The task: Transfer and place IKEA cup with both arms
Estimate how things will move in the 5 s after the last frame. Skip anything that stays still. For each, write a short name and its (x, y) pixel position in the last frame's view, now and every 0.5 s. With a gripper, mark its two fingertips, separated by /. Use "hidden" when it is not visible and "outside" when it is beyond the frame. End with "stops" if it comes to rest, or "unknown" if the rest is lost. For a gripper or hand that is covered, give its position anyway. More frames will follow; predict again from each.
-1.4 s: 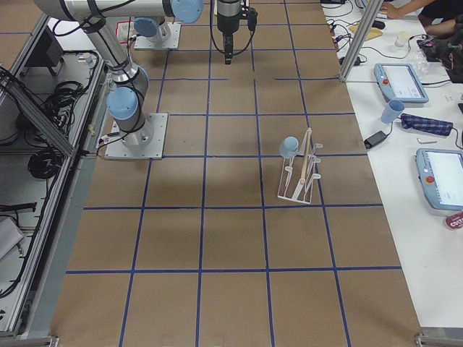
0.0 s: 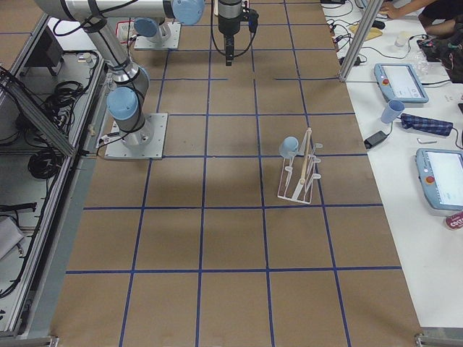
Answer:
robot's right gripper: (229, 50)/(229, 66) (236, 60)/(238, 76) (248, 79)/(255, 95) (261, 99)/(273, 114) (276, 116)/(290, 131) (281, 129)/(296, 143) (282, 132)/(298, 147) (282, 133)/(298, 147) stops

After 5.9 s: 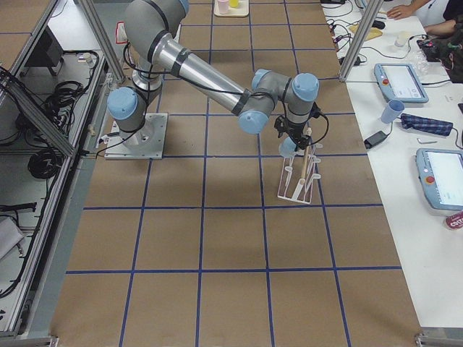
light blue cup: (289, 147) (288, 146) (287, 145) (284, 133) hidden hidden hidden hidden hidden hidden hidden
robot's left gripper: outside outside outside outside outside outside (239, 8)/(243, 1) (243, 7)/outside (248, 8)/outside (248, 16)/outside (249, 14)/outside
robot's right gripper: (281, 137)/(297, 150) (282, 141)/(293, 150) (281, 139)/(293, 149) (279, 128)/(292, 139) (271, 106)/(284, 117) (265, 61)/(275, 74) (262, 22)/(268, 38) (257, 17)/(260, 33) (252, 16)/(254, 31) (248, 11)/(250, 26) (247, 11)/(249, 26)

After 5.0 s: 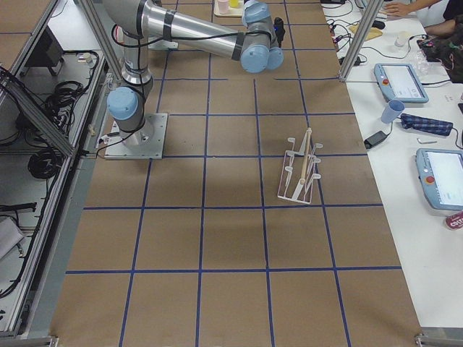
robot's left gripper: (249, 14)/outside (251, 14)/outside (251, 9)/(252, 4) (251, 7)/(252, 5) (252, 7)/(252, 6) (252, 7)/(252, 6) (255, 7)/(255, 6) (255, 7)/(255, 7) (251, 3)/(251, 3) outside outside
robot's right gripper: (247, 11)/(249, 26) (248, 10)/(249, 26) (248, 12)/(249, 27) (248, 11)/(249, 26) (248, 11)/(249, 25) (250, 8)/(250, 29) (255, 11)/(253, 33) (255, 23)/(252, 47) (253, 43)/(250, 66) (246, 49)/(243, 67) (237, 49)/(233, 63)

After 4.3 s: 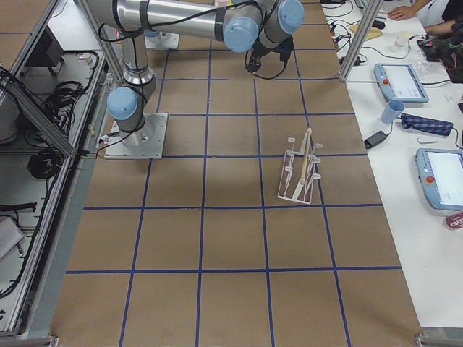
robot's left gripper: outside outside outside outside (239, 2)/(239, 3) (239, 2)/(239, 3) outside outside outside outside outside
robot's right gripper: (249, 48)/(245, 68) (241, 48)/(237, 63) (230, 56)/(226, 69) (227, 54)/(223, 68) (226, 52)/(223, 66) (227, 51)/(224, 65) stops

